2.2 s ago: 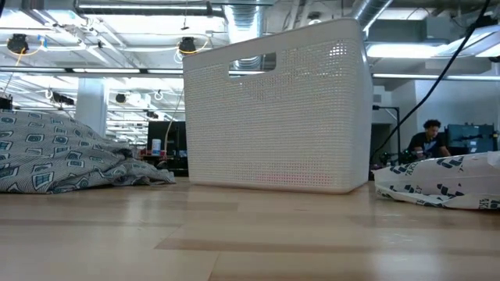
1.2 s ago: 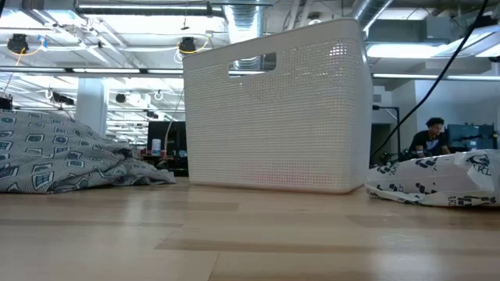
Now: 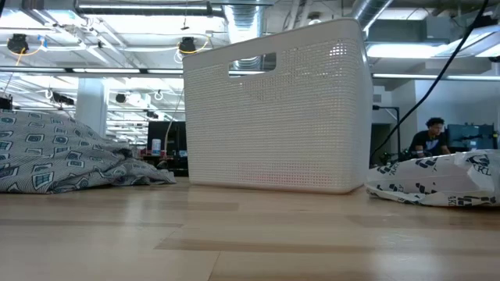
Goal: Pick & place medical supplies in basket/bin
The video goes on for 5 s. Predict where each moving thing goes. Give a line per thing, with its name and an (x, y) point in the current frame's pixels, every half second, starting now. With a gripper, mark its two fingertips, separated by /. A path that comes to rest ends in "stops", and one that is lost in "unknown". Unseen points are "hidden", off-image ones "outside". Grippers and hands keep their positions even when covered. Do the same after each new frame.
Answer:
green tray with white cover: hidden hidden hidden hidden hidden (497, 184) (488, 183) (448, 158) (368, 32) (311, 2) hidden
robot's right gripper: outside outside outside outside outside outside outside outside (395, 53)/(395, 54) outside (314, 37)/(314, 37)

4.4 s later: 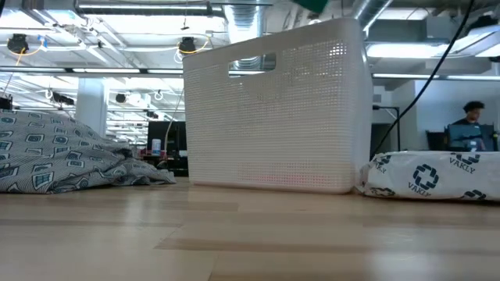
white Vakly printed package: (437, 176) (437, 176) (437, 176) (437, 176) (437, 176) (437, 176) (437, 176) (437, 176) (441, 179) (430, 179) (451, 167)
robot's right gripper: outside (314, 18)/(314, 18) (326, 108)/(326, 108) (318, 127)/(323, 126) (302, 87)/(310, 86) outside outside outside outside/(478, 158) (481, 176)/(469, 169) outside

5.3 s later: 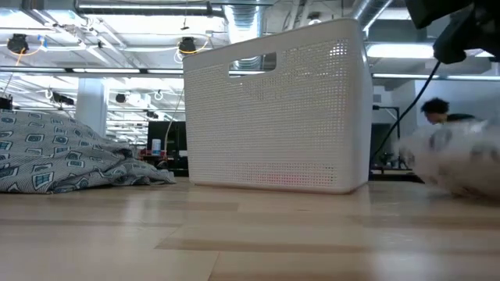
white Vakly printed package: (464, 159) (455, 177) (452, 175) (453, 174) (455, 173) (458, 172) (441, 115) hidden hidden hidden hidden
black zippered case: hidden hidden (494, 187) (493, 188) (491, 189) (488, 189) (477, 198) (472, 202) stops
robot's right gripper: outside outside outside outside outside outside outside outside outside (289, 7)/(291, 6) (281, 84)/(282, 84)

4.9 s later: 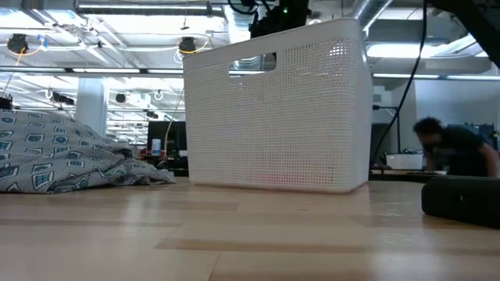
robot's left gripper: outside outside outside outside outside (96, 6)/outside (99, 43)/(77, 30) stops
robot's right gripper: (280, 82)/(280, 82) (303, 15)/(303, 15) outside (437, 8)/(437, 8) (480, 13)/(480, 13) (477, 26)/(477, 26) stops

